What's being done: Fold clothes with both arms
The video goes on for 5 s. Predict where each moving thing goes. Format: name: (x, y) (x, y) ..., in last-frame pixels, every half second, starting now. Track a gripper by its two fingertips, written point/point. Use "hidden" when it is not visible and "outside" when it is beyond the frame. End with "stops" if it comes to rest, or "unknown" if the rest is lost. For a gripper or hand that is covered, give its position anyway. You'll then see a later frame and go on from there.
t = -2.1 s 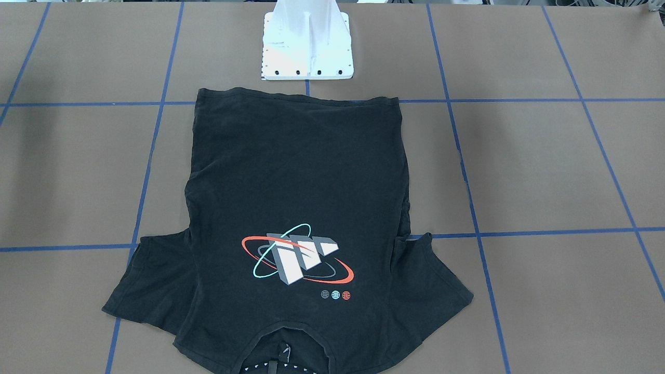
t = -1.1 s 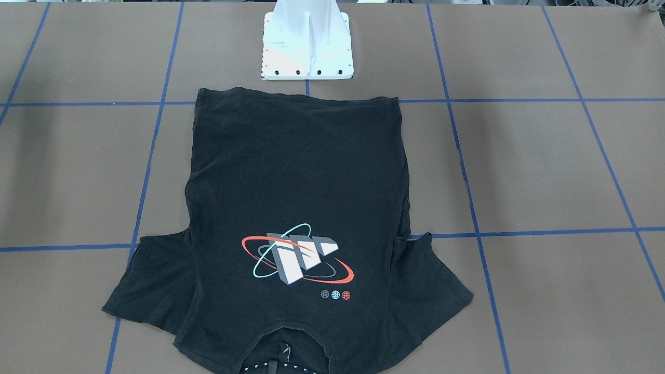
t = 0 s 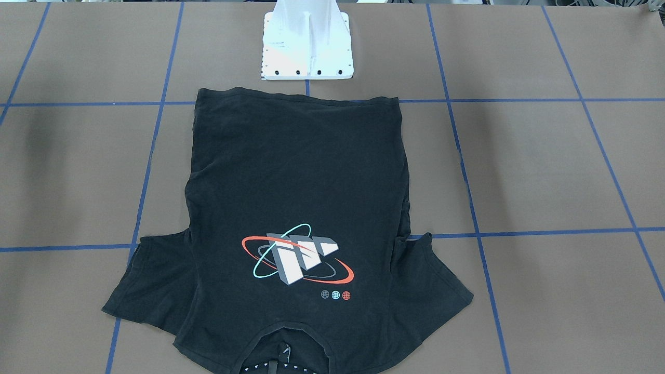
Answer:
robot's right gripper: outside (31, 215)/outside (83, 264)/(43, 280) (106, 296)/(67, 312) (122, 309)/(87, 321) (118, 310)/(90, 319) (107, 313)/(104, 314) (117, 304)/(117, 304) (176, 273)/(176, 273) (237, 274)/(237, 274) (263, 280)/(262, 281)

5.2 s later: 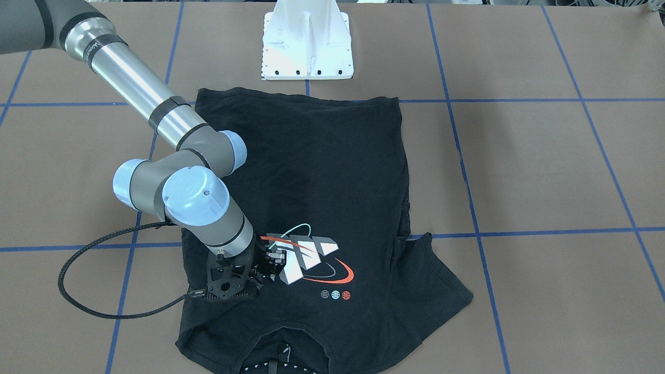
robot's left gripper: outside (641, 191)/(601, 171) (544, 239)/(507, 217) (493, 269)/(462, 250) (485, 285)/(464, 277) (489, 293)/(467, 293) (477, 292)/(458, 294) (474, 293)/(457, 296) (475, 295)/(460, 298) (466, 297)/(465, 298) (442, 295)/(442, 295)
robot's right gripper: (271, 279)/(263, 280) (275, 257)/(239, 262) (231, 226)/(195, 233) (204, 201)/(168, 210) (201, 199)/(165, 207) stops

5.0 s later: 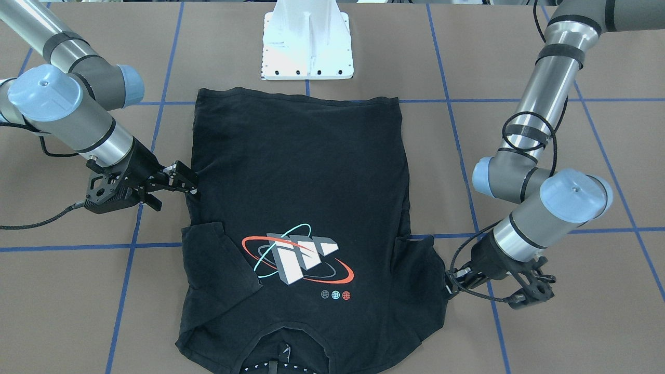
robot's left gripper: (446, 296)/(446, 296) (383, 277)/(382, 277) (366, 284)/(366, 285) (367, 277)/(350, 282) (387, 230)/(359, 230) (387, 208)/(360, 204) (383, 206)/(355, 201) (383, 206)/(356, 202) (384, 207)/(357, 202) stops
robot's right gripper: (198, 200)/(162, 208) (198, 199)/(162, 207) (197, 200)/(161, 208) (197, 201)/(162, 207) (201, 186)/(172, 181) (187, 147)/(163, 136) (209, 115)/(187, 105) (213, 99)/(191, 89) (212, 98)/(191, 89) (211, 98)/(196, 91) (205, 97)/(203, 96)

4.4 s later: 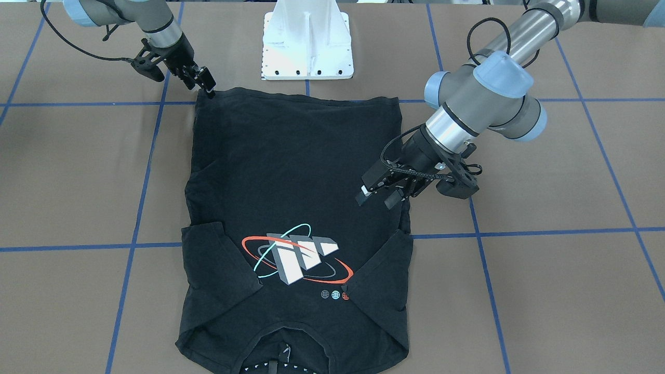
black printed T-shirt: (296, 232) (294, 230) (292, 227) (290, 226) (289, 224) (288, 222) stops
robot's left gripper: (386, 207)/(358, 203) (388, 207)/(361, 204) (395, 201)/(369, 198) (422, 157)/(401, 155) (406, 114)/(387, 117) (396, 93)/(380, 98) (392, 88)/(378, 93) (390, 89)/(377, 94) (388, 90)/(377, 93) (382, 92)/(382, 92) (382, 79)/(382, 79)
robot's right gripper: (212, 98)/(194, 90) (207, 98)/(202, 95) (199, 89)/(199, 89) (190, 78)/(189, 78) (189, 77)/(189, 77) stops

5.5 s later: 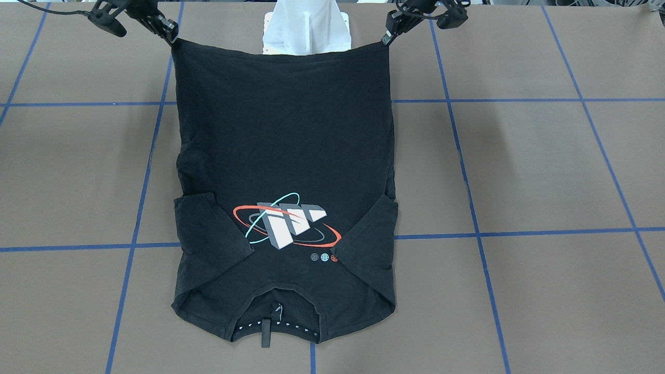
black printed T-shirt: (285, 193) (284, 196) (284, 206) (285, 230) (286, 239) (286, 243) stops
robot's left gripper: (384, 46)/(383, 46) (374, 46)/(374, 46) (398, 114)/(398, 114) (416, 161)/(416, 161) (418, 202)/(418, 202) (417, 230)/(417, 230) (421, 248)/(421, 248) (425, 252)/(423, 253) (439, 256)/(425, 261) (436, 253)/(422, 257) (436, 250)/(421, 254)
robot's right gripper: (178, 49)/(177, 49) (169, 55)/(168, 55) (171, 109)/(171, 108) (152, 163)/(151, 162) (150, 218)/(149, 218) (154, 257)/(153, 256) (159, 272)/(158, 272) (162, 279)/(156, 274) (174, 286)/(150, 264) (173, 233)/(153, 212) (191, 189)/(175, 172)

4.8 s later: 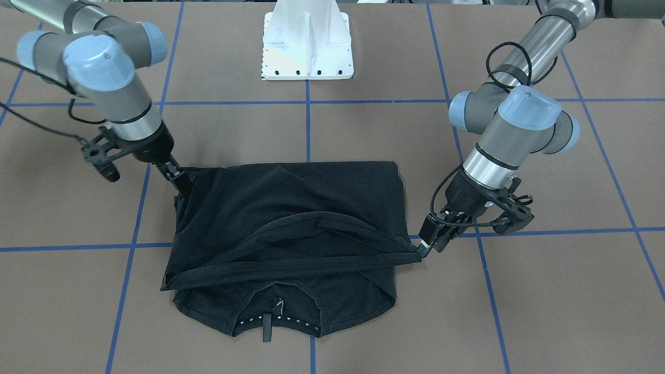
robot's right gripper: (186, 196)/(169, 178) (190, 185)/(174, 170) (191, 182)/(178, 169) (188, 178)/(183, 173) (185, 169)/(185, 169) (178, 152)/(178, 152) (185, 165)/(183, 163) (193, 175)/(178, 162) (196, 179)/(181, 167) (189, 174)/(188, 173) (183, 160)/(182, 160)

